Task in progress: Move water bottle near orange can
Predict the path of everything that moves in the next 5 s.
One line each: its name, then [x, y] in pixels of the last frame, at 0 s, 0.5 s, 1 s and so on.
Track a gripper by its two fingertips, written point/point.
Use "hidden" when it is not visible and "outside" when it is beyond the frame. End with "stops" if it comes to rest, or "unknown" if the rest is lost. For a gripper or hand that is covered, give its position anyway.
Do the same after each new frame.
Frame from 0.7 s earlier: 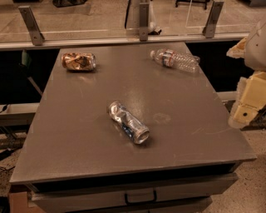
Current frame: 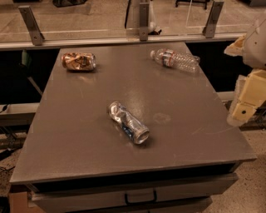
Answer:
clear plastic water bottle: [176, 60] [176, 60] [176, 60] [176, 60] [176, 60] [175, 60] [176, 58] [177, 54] [177, 49] [173, 48] [153, 55]
robot gripper with yellow fingers: [234, 122]/[226, 52] [212, 102]/[208, 42] [190, 83]/[194, 35] [181, 76]/[188, 39] [176, 74]/[185, 44] [174, 73]/[182, 50] [176, 69]/[182, 52] [178, 66]/[183, 50] [179, 61]/[185, 46] [176, 61]/[181, 45] [158, 68]/[163, 51]

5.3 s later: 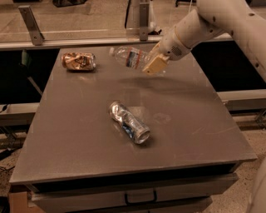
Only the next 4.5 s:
clear plastic water bottle: [138, 60] [123, 66] [113, 68] [107, 70] [103, 70] [102, 72] stops
robot gripper with yellow fingers: [145, 72]/[150, 56] [131, 78]/[135, 60] [122, 80]/[125, 62] [115, 81]/[118, 63] [111, 81]/[114, 63] [111, 86]/[111, 58] [111, 89]/[111, 51] [117, 79]/[121, 43] [130, 68]/[140, 33] [161, 60]/[176, 29]

